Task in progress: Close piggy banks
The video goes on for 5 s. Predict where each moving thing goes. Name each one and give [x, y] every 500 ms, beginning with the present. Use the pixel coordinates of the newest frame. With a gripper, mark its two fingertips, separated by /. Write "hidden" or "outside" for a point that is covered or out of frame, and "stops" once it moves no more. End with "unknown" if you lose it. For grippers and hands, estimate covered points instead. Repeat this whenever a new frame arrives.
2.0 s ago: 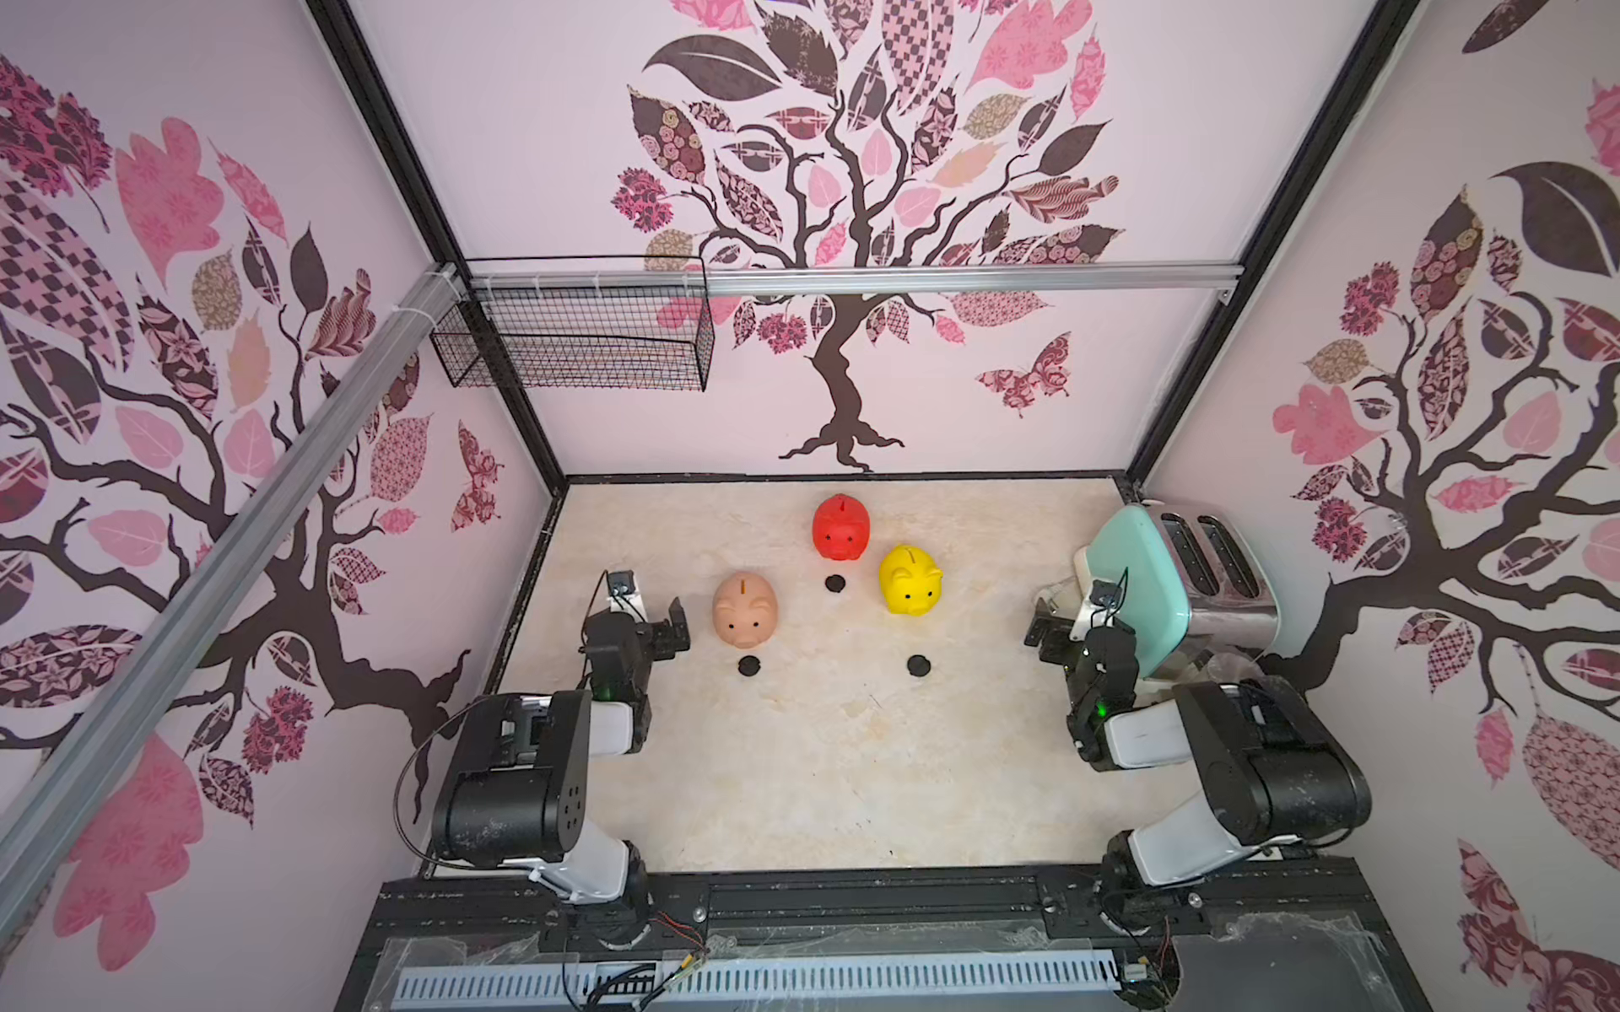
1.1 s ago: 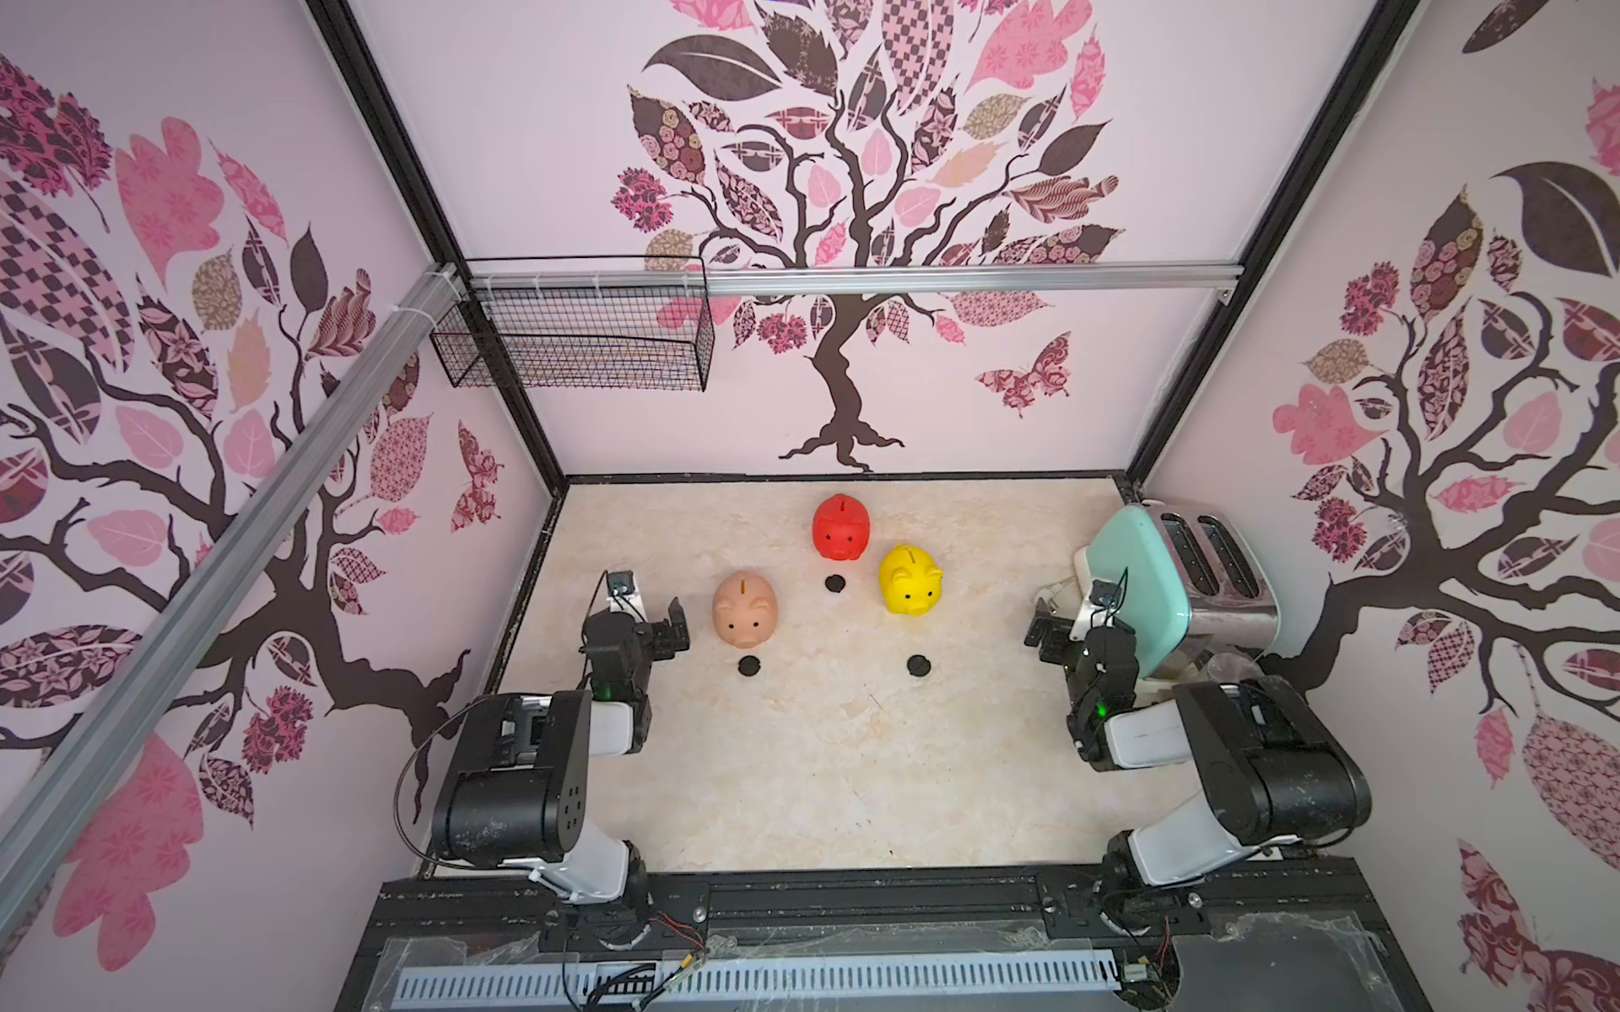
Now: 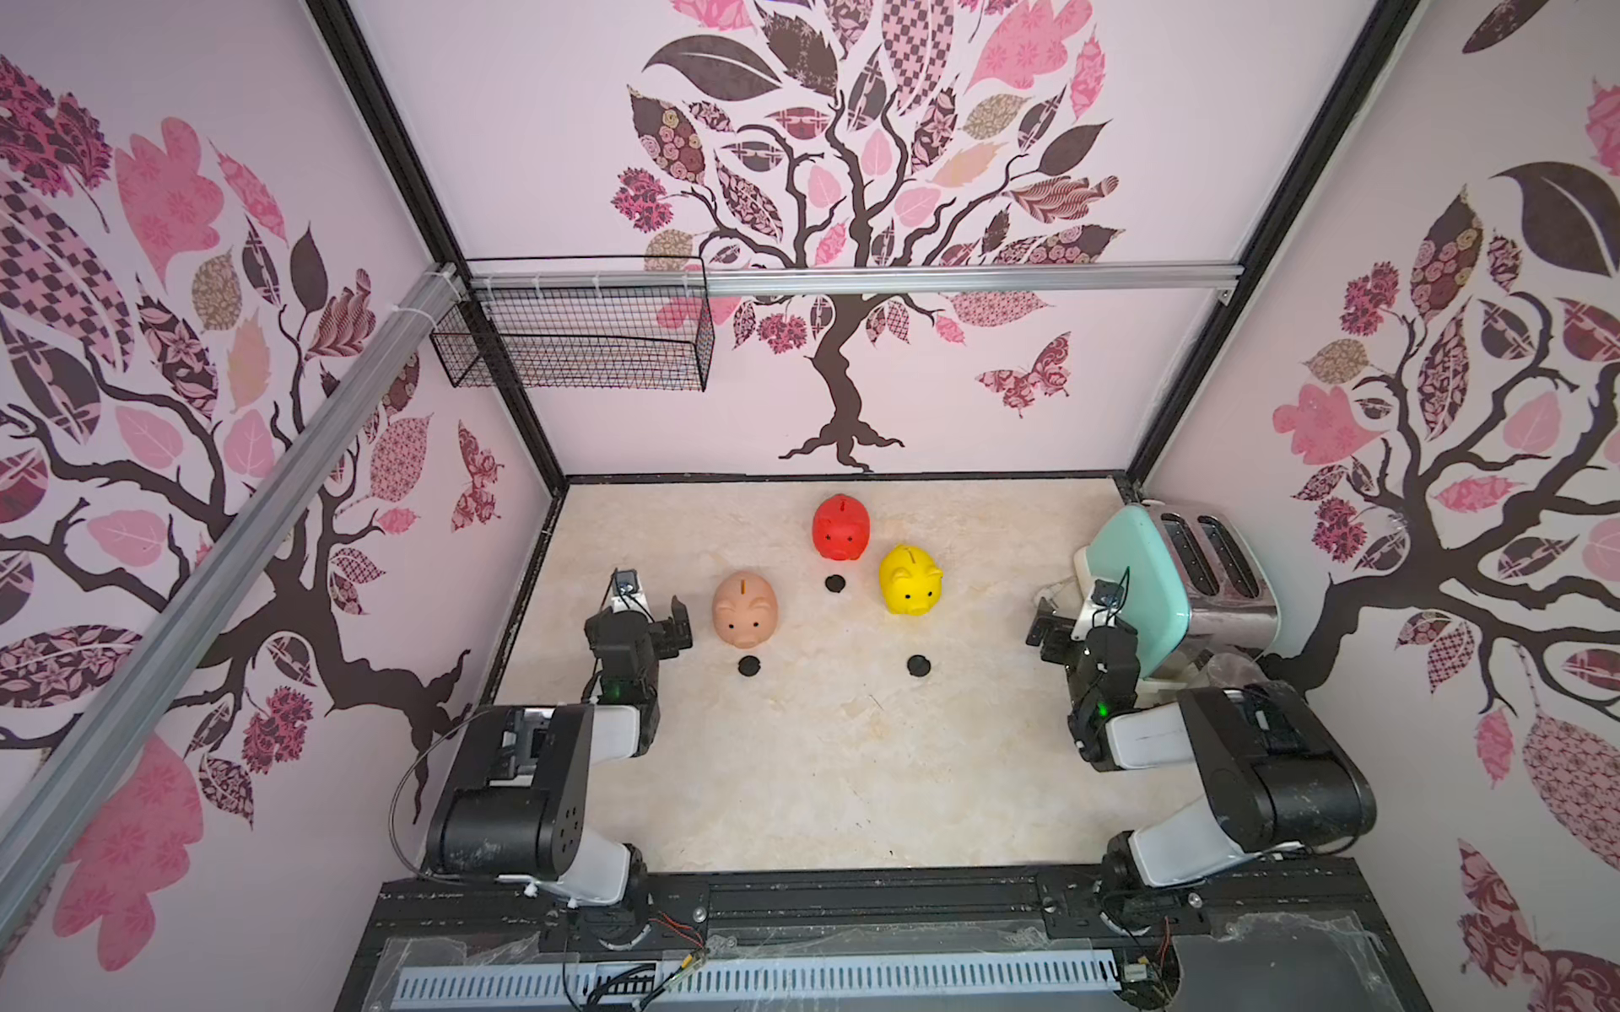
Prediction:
robot's left gripper: [612, 608]/[671, 598] [574, 576]/[638, 550] [561, 587]/[613, 548] [643, 634]/[687, 606] [673, 642]/[709, 613] [678, 631]/[710, 601] [681, 626]/[712, 596] [687, 624]/[717, 594] [693, 621]/[721, 592] stops
robot's right gripper: [1043, 600]/[1104, 612] [1097, 537]/[1159, 562] [1086, 536]/[1137, 556] [960, 571]/[990, 584] [840, 601]/[873, 617] [773, 602]/[812, 614] [755, 608]/[794, 617] [748, 603]/[784, 611] stops

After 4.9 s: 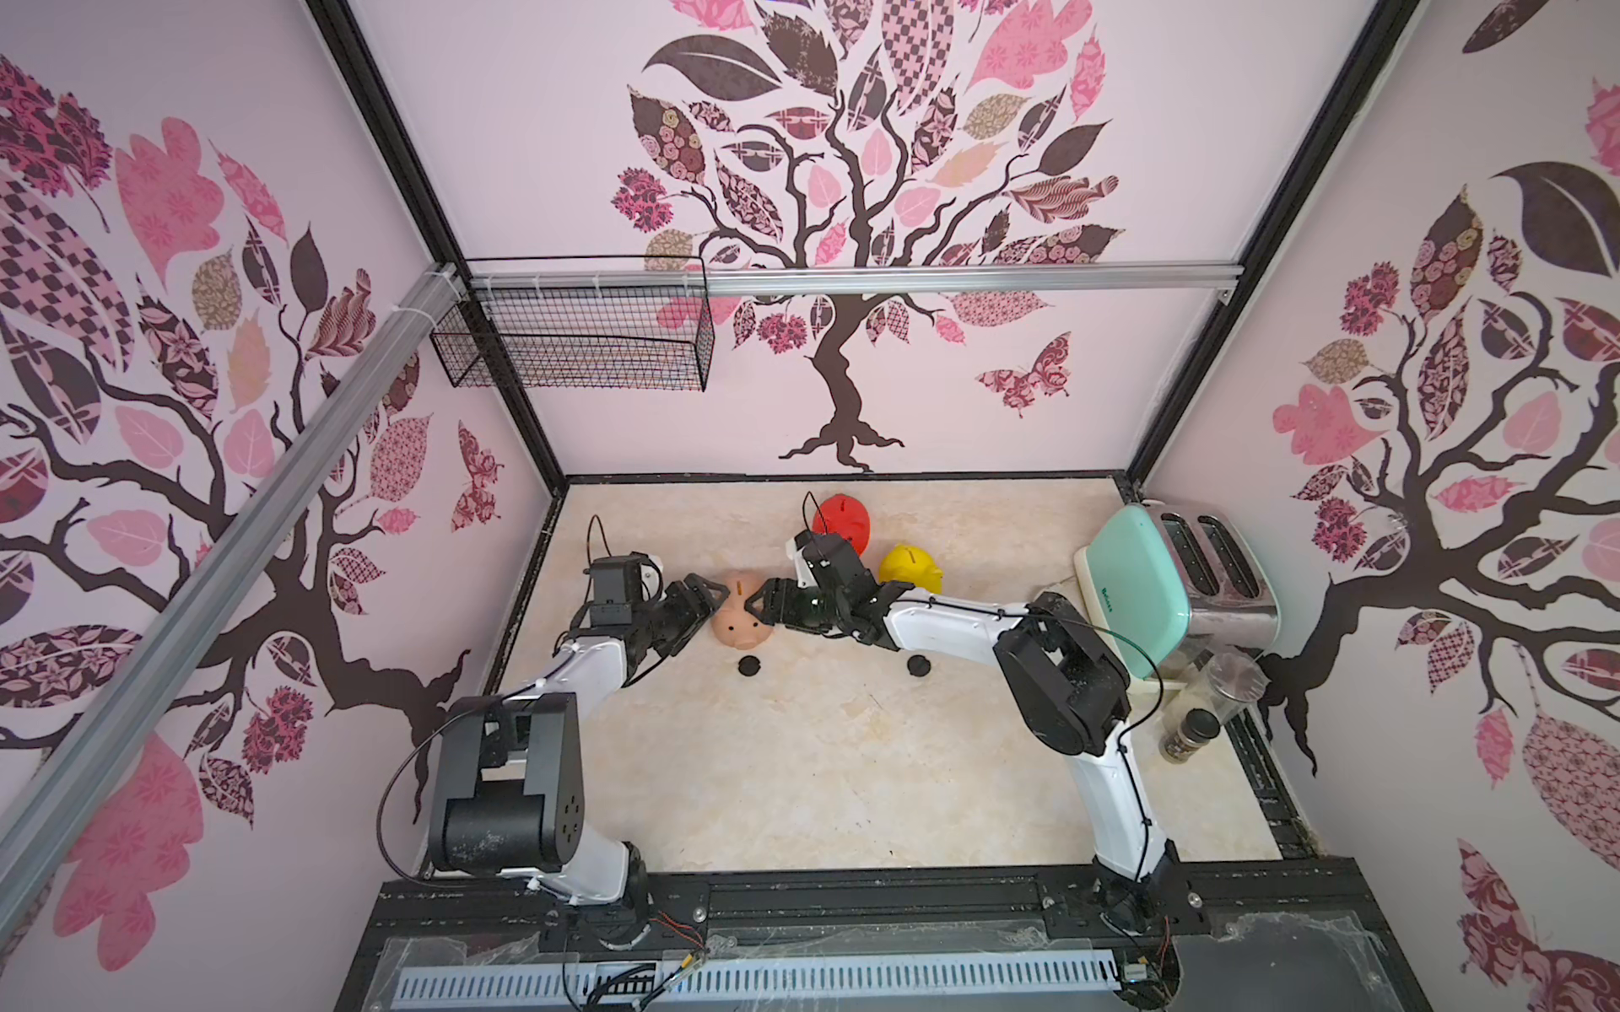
robot's right gripper: [744, 606]/[772, 613] [744, 605]/[769, 611] [748, 602]/[772, 609] [753, 600]/[776, 607] [759, 596]/[781, 605] [769, 590]/[791, 599] [773, 587]/[794, 597] [781, 596]/[802, 606] [783, 604]/[806, 614] [783, 584]/[808, 595] [790, 590]/[816, 600]

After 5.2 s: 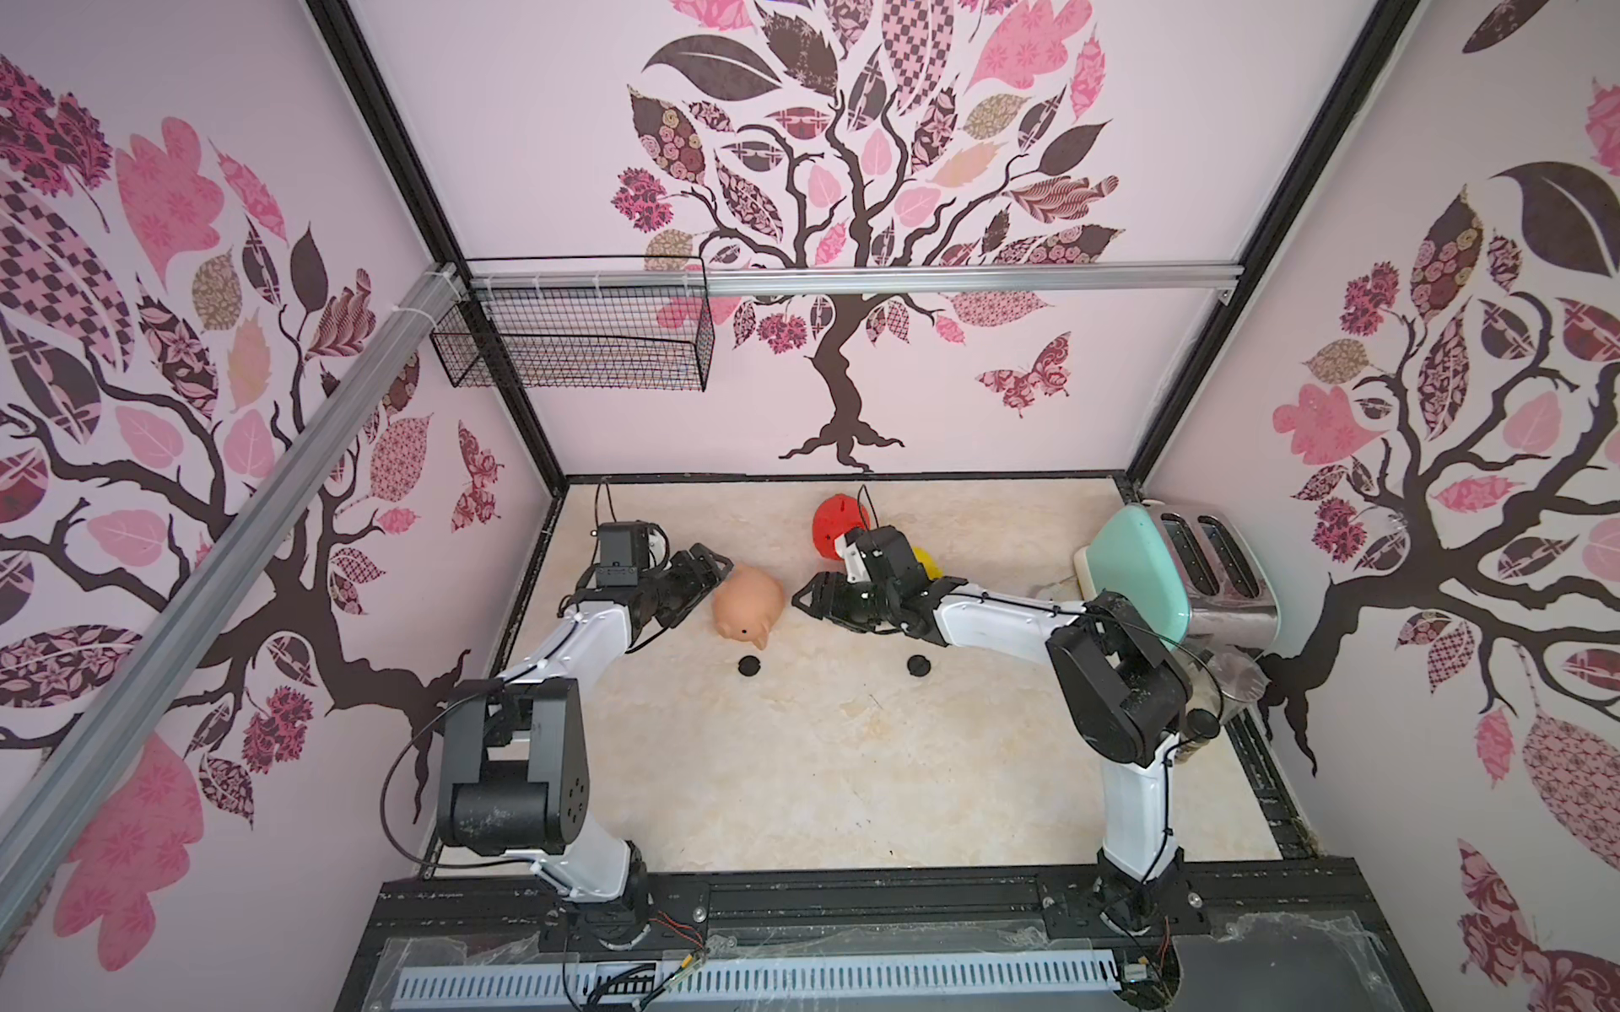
robot's left gripper: [700, 592]/[730, 563] [713, 595]/[741, 567] [721, 604]/[749, 577] [725, 612]/[753, 586] [679, 588]/[709, 558] [626, 616]/[672, 589] [603, 647]/[657, 622] stops
robot's right gripper: [791, 601]/[818, 611] [787, 610]/[814, 619] [786, 610]/[813, 620] [787, 613]/[817, 622] [785, 599]/[826, 603] [735, 597]/[787, 573] [715, 609]/[766, 576] [694, 605]/[746, 571] [701, 604]/[752, 572] [710, 596]/[760, 566] [719, 591]/[757, 569]

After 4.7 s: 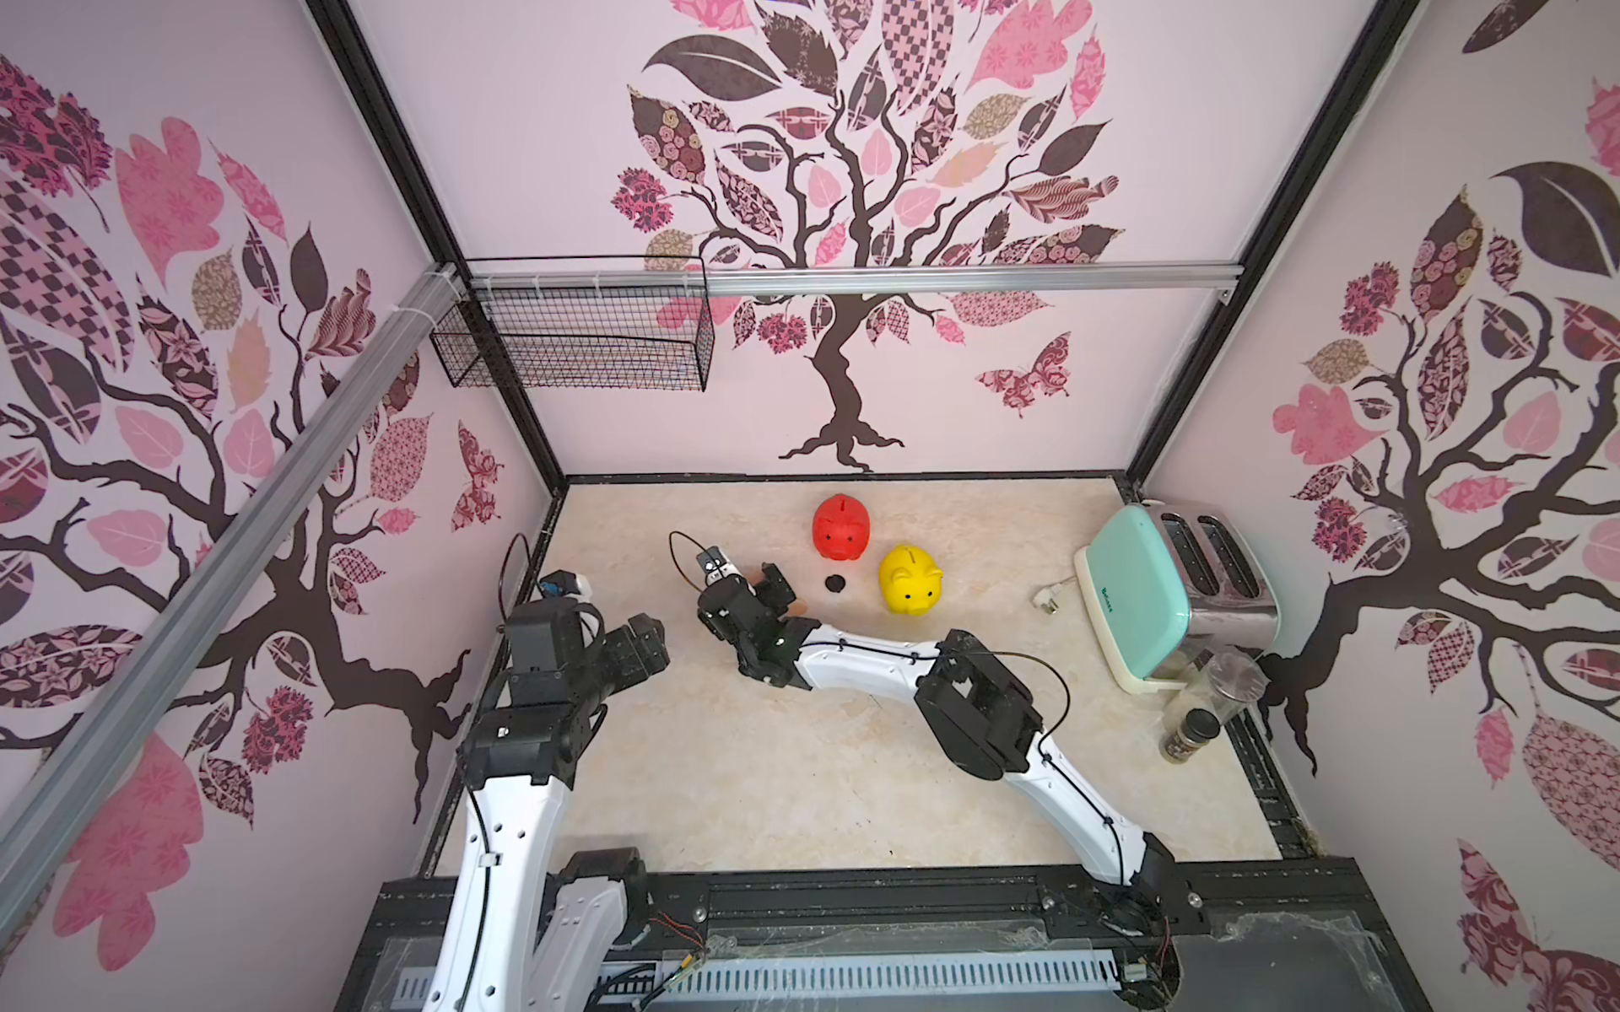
pink piggy bank: [752, 605] [752, 605] [759, 605] [766, 603] [773, 602] stops
robot's left gripper: [603, 651]/[659, 628] [603, 651]/[659, 628] [604, 651]/[660, 628] [605, 651]/[661, 628] [606, 651]/[662, 629] [606, 651]/[663, 629] [607, 651]/[664, 629] [608, 651]/[665, 629] [615, 652]/[672, 632] [629, 651]/[685, 635] [641, 650]/[696, 636]
robot's right gripper: [715, 597]/[761, 568] [721, 588]/[753, 569] [737, 573]/[765, 562] [749, 566]/[777, 559] [754, 564]/[783, 559] [765, 561]/[794, 558] [768, 561]/[801, 558] [768, 566]/[806, 562] [765, 542]/[814, 530] [809, 586]/[852, 571] [854, 653]/[892, 636]

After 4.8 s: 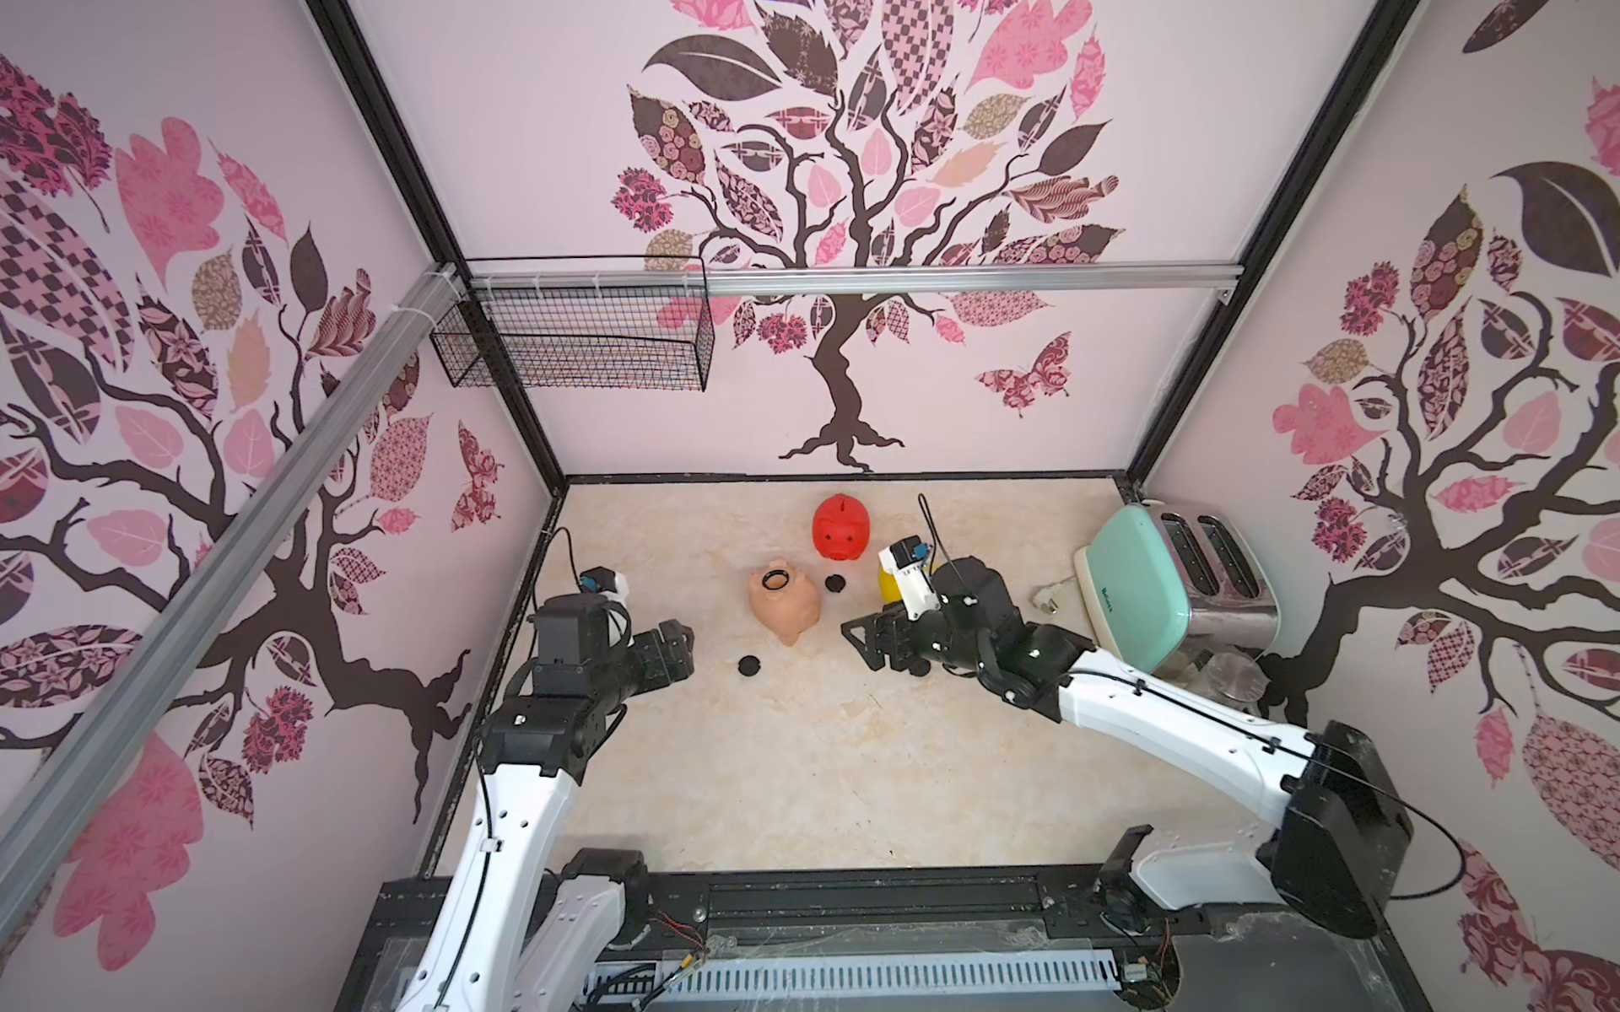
robot's left gripper: [634, 651]/[690, 636] [654, 643]/[706, 628] [680, 546]/[724, 527] [716, 519]/[751, 502] [748, 531]/[777, 516] [760, 543]/[785, 531] [766, 552]/[791, 541] [765, 556]/[788, 547] [763, 558]/[785, 550] [756, 568]/[780, 560] [748, 568]/[773, 560]
robot's right gripper: [841, 630]/[881, 613] [859, 669]/[894, 653] [859, 685]/[889, 672] [827, 690]/[855, 680] [813, 678]/[839, 670] [799, 663]/[823, 657] [795, 653]/[819, 649] [797, 636]/[821, 633] [803, 624]/[827, 623] stops

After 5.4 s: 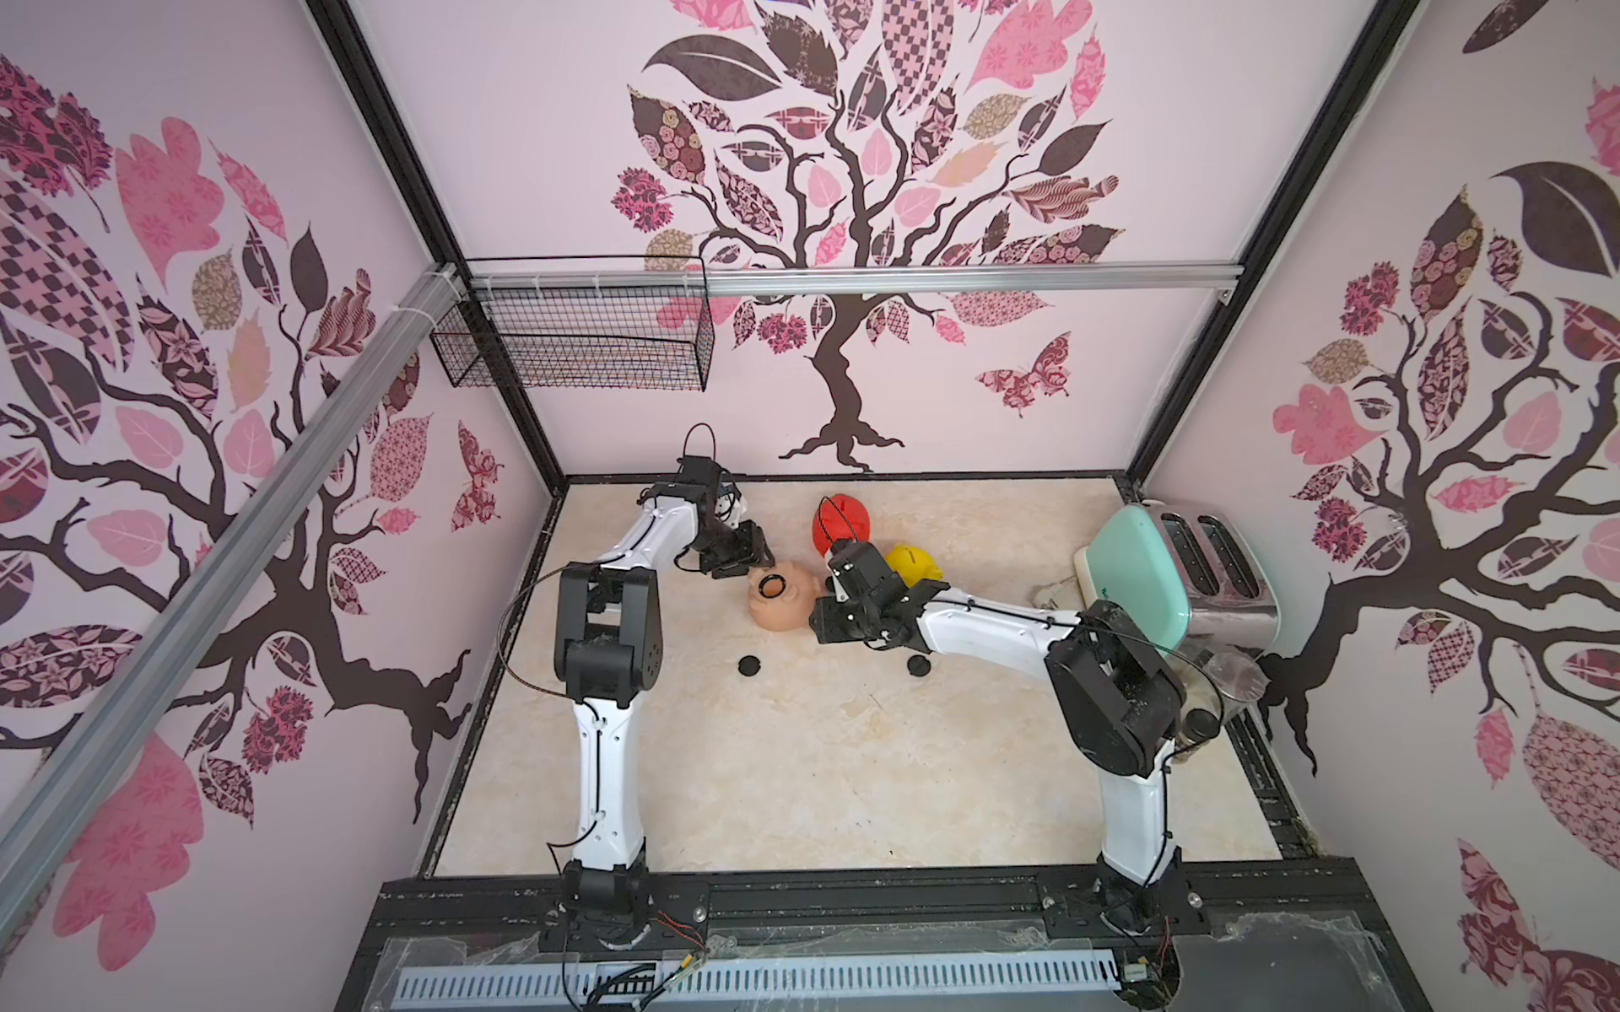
robot's left gripper: [745, 568]/[769, 561] [742, 569]/[767, 562] [739, 573]/[764, 565] [731, 580]/[757, 572] [725, 584]/[752, 576] [720, 592]/[748, 583] [720, 609]/[748, 599] [715, 616]/[744, 607] [698, 603]/[729, 594] [654, 608]/[691, 599] [591, 594]/[638, 582]
robot's right gripper: [809, 622]/[831, 620] [810, 625]/[832, 623] [805, 623]/[828, 621] [801, 623]/[824, 621] [803, 621]/[827, 619] [810, 608]/[835, 606] [814, 607]/[839, 606] [812, 605]/[837, 603] [808, 581]/[834, 580] [802, 599]/[826, 595] [756, 667]/[772, 658]

